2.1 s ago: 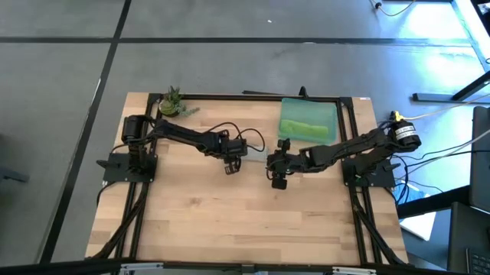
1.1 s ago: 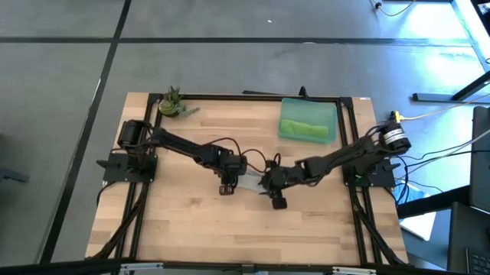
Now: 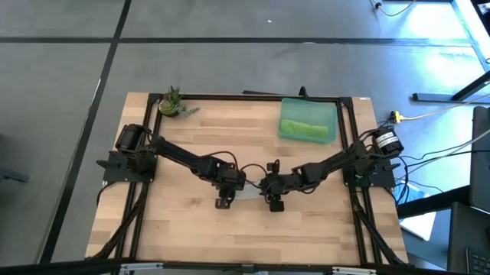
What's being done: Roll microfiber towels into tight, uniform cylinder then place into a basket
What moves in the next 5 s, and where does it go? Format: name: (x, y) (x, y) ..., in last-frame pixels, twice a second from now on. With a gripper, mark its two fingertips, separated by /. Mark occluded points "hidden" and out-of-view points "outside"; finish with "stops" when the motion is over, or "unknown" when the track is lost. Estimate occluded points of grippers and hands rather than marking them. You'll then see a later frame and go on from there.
robot's left gripper: (231, 192)/(230, 196) (233, 191)/(233, 195) (237, 191)/(237, 195) (238, 191)/(237, 195) (238, 191)/(238, 195) (244, 192)/(244, 196) stops
robot's right gripper: (260, 194)/(259, 186) (260, 194)/(259, 186) (257, 197)/(256, 188) (258, 201)/(257, 192) (258, 204)/(256, 191) (260, 204)/(258, 191) (262, 204)/(260, 191) (264, 198)/(263, 184) (263, 203)/(262, 189) (263, 207)/(263, 188) (259, 207)/(259, 188)

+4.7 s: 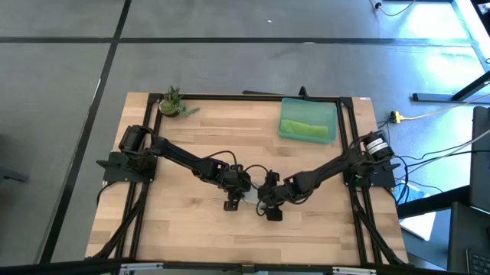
grey microfiber towel: (252, 195) (252, 195) (251, 194) (251, 193) (251, 193) (250, 192) (249, 187) (255, 162) (275, 129) (285, 120) (295, 112)
robot's left gripper: (245, 192)/(244, 196) (245, 192)/(244, 196) (245, 192)/(244, 196) (245, 192)/(244, 196) (245, 191)/(245, 196) (245, 189)/(245, 194) (239, 177)/(239, 183) (233, 170)/(233, 176) (230, 168)/(231, 175) (231, 163)/(232, 169) (231, 163)/(232, 169)
robot's right gripper: (262, 208)/(262, 189) (259, 207)/(260, 188) (259, 204)/(259, 190) (259, 199)/(259, 197) (259, 199)/(259, 197) (259, 199)/(259, 197) (260, 196)/(260, 194) (266, 170)/(266, 168) (283, 138)/(284, 136) (305, 118)/(305, 116) (309, 114)/(309, 112)

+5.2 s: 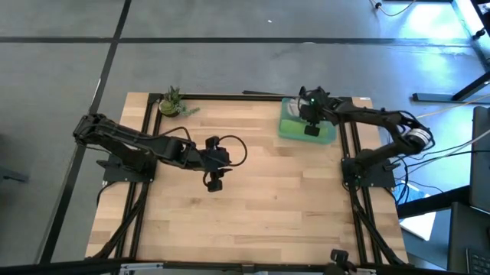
robot's left gripper: (231, 163)/(232, 169) (231, 163)/(232, 169) (231, 163)/(232, 169) (231, 163)/(232, 169) (231, 163)/(232, 169) (231, 163)/(232, 169) (233, 162)/(233, 168) (270, 132)/(271, 138) (291, 123)/(291, 129) stops

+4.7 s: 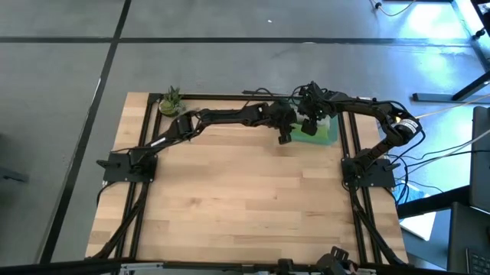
robot's left gripper: (295, 123)/(295, 128) (294, 124)/(295, 128) (292, 122)/(293, 127) (300, 126)/(301, 131) (301, 121)/(302, 126) (304, 123)/(304, 128) (301, 128)/(302, 132) (300, 119)/(301, 124) (296, 127)/(296, 132) (273, 135)/(273, 141) (219, 145)/(220, 152)
robot's right gripper: (306, 123)/(310, 114) (305, 121)/(309, 112) (306, 118)/(309, 109) (300, 113)/(304, 104) (299, 113)/(303, 104) (299, 112)/(303, 104) (302, 109)/(306, 100) (308, 99)/(314, 89) (313, 115)/(317, 103) (311, 141)/(312, 128) (302, 156)/(302, 144)

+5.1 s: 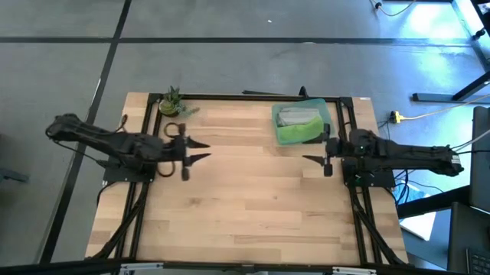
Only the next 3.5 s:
robot's left gripper: (212, 146)/(212, 153) (192, 141)/(193, 148) (193, 148)/(193, 153) stops

